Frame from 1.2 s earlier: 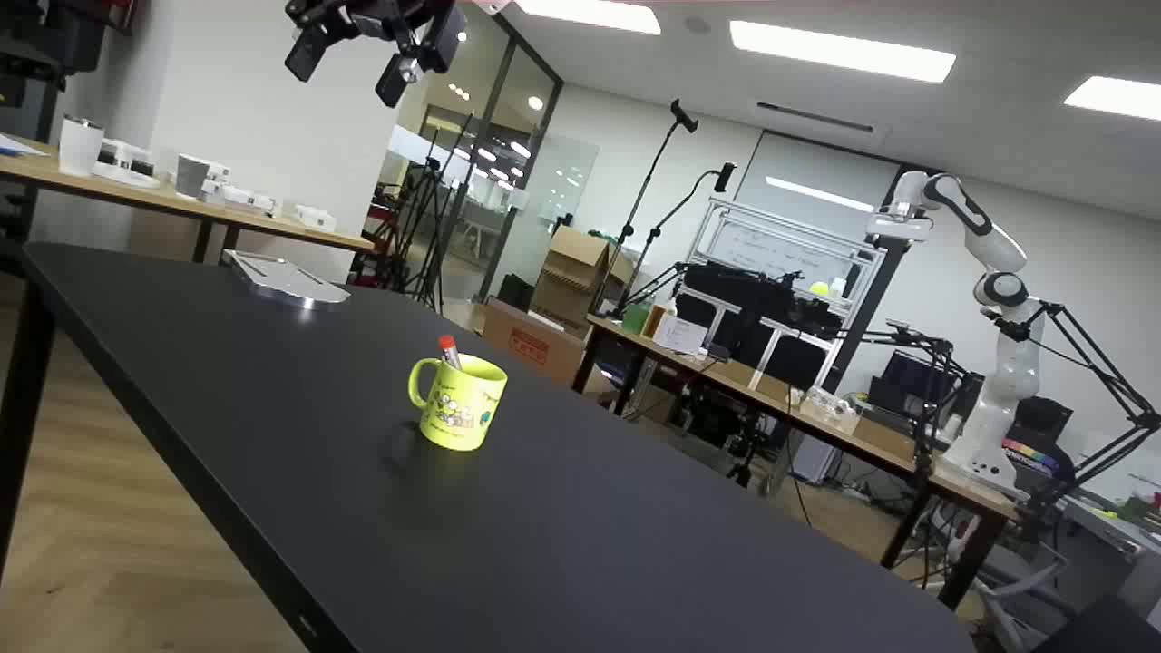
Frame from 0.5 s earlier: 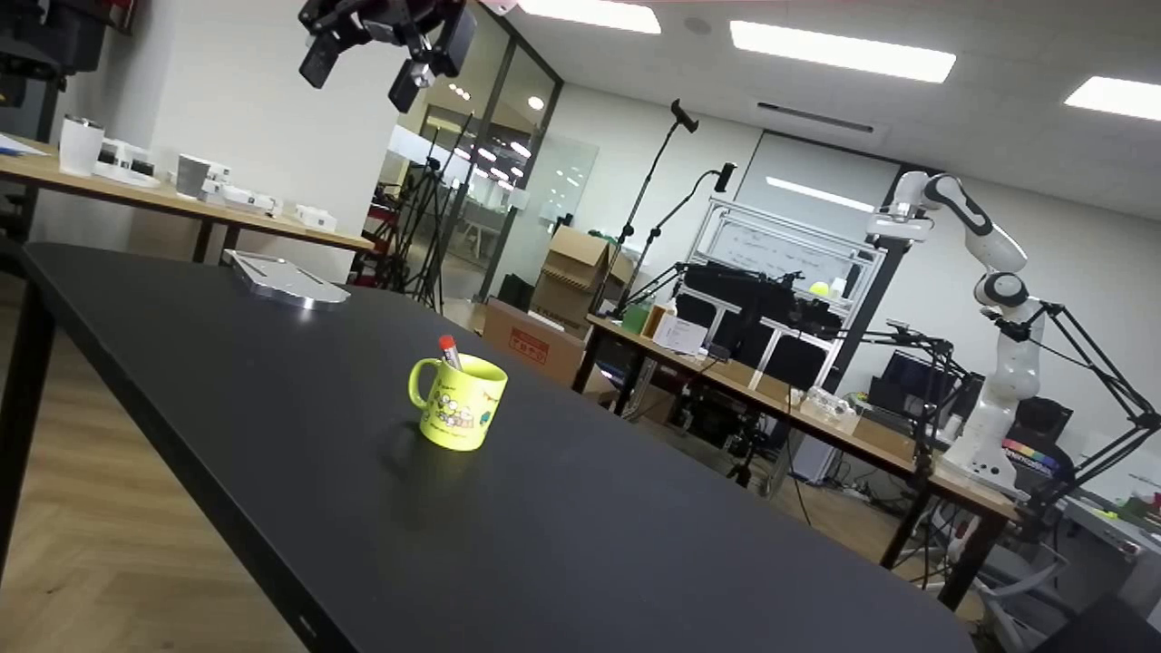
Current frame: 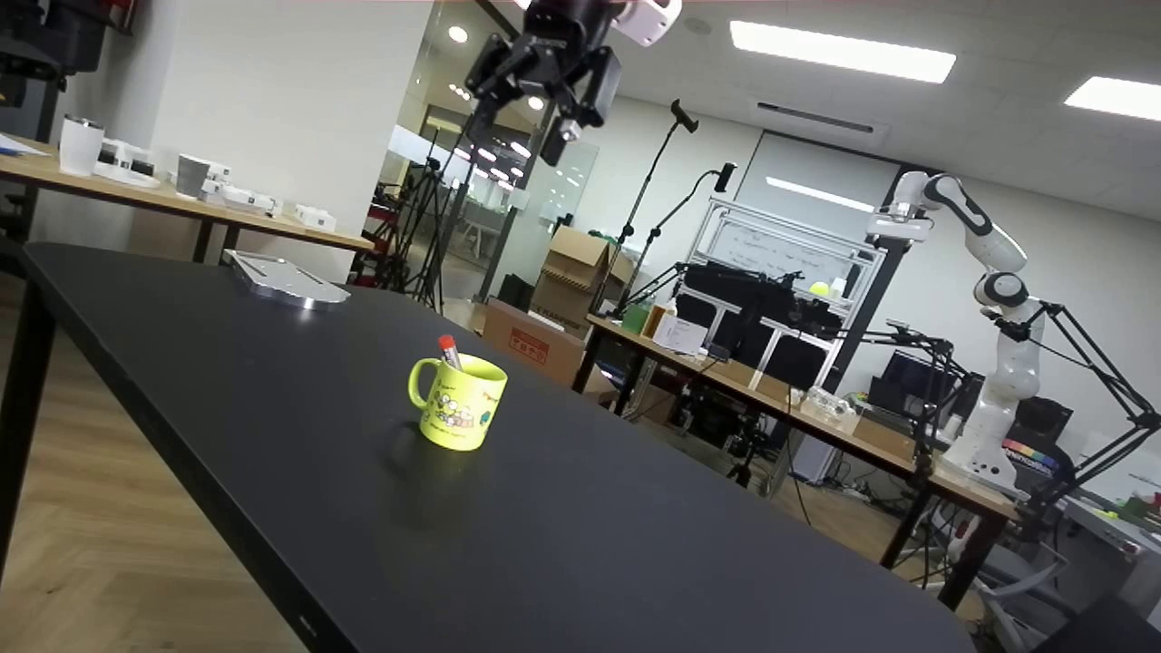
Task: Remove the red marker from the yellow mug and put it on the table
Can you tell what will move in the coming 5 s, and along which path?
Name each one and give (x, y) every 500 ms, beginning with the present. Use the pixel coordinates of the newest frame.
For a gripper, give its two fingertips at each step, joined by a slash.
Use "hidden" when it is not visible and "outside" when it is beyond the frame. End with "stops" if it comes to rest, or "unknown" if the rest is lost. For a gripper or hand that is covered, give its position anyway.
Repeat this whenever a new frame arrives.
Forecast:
red marker: (461, 381) (461, 381) (461, 381) (461, 381) (461, 381) (461, 381) (461, 381) (461, 381) (461, 374) (473, 326) (520, 260)
gripper: (547, 161)/(479, 142) (570, 236)/(533, 211) (508, 291)/(496, 263) (475, 325)/(472, 293) (475, 352)/(467, 310) (462, 360)/(453, 314) (449, 360)/(447, 316) (442, 360)/(446, 332) (446, 357)/(448, 349) (451, 309)/(453, 302) (499, 225)/(500, 219)

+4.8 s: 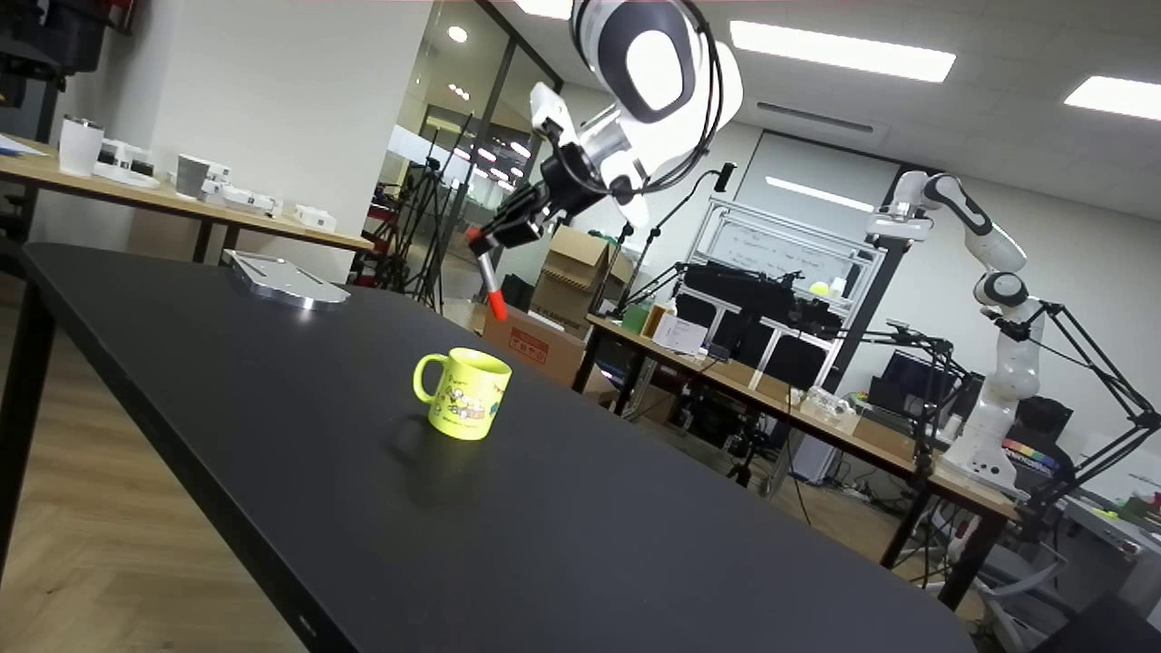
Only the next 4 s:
red marker: (488, 276) (588, 289) (732, 407) (819, 513) (870, 612) (877, 635) (857, 636) (816, 645) (776, 651)
gripper: (475, 251)/(476, 245) (565, 240)/(564, 234) (702, 346)/(697, 339) (791, 534)/(785, 522) (832, 603)/(827, 589) (819, 597)/(815, 584) (819, 597)/(815, 584) (779, 621)/(776, 607) outside/(726, 651)

